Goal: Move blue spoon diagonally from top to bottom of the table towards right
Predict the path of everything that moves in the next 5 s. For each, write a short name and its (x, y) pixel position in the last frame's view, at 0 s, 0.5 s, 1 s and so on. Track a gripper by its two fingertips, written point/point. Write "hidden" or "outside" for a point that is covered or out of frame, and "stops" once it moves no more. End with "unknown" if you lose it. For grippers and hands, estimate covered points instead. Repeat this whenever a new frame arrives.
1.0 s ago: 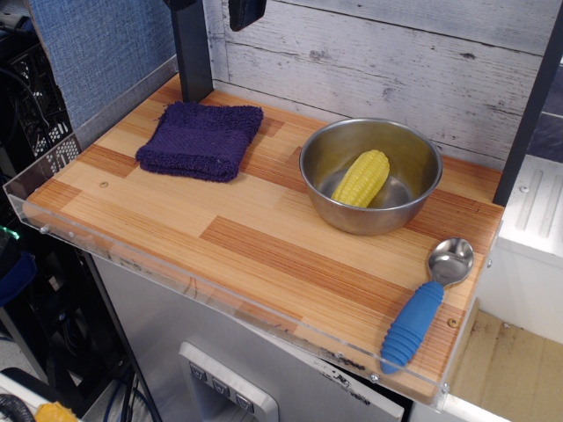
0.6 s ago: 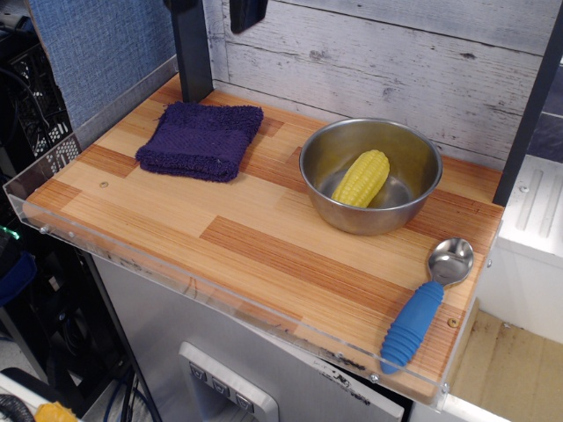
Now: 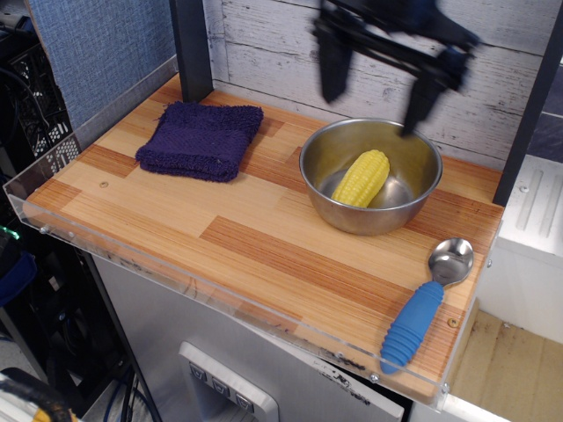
blue-handled metal spoon: (426, 304) (426, 304) (426, 304) (426, 304) (426, 304) (424, 303) (424, 303) (393, 248) (362, 193) (227, 144) (142, 121)
black robot gripper: (330, 100)/(407, 134) (425, 216)/(497, 264) (412, 271)/(479, 320) (386, 283)/(454, 332) (367, 295)/(435, 345) (359, 308)/(421, 354) (376, 314)/(424, 350) (346, 266)/(385, 293) (315, 218)/(347, 236) (182, 167)/(215, 183) (105, 141)/(135, 153)

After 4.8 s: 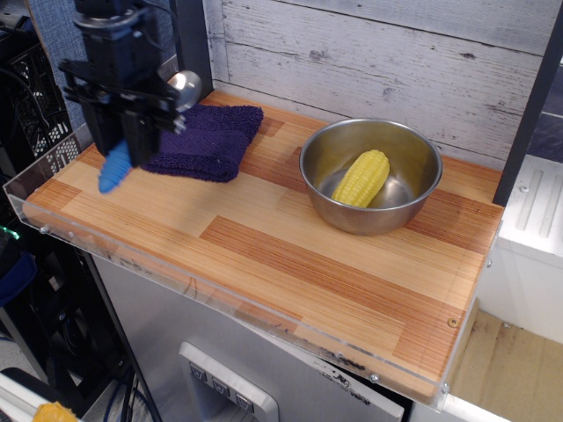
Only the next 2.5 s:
blue-handled metal spoon: (148, 133) (146, 112) (189, 122) (216, 127) (199, 130) (195, 134)
black robot gripper: (106, 153)/(139, 166) (112, 131)/(140, 141) (157, 139)/(185, 150) (185, 142)/(213, 153) (168, 134)/(208, 147) (169, 85)/(220, 101)

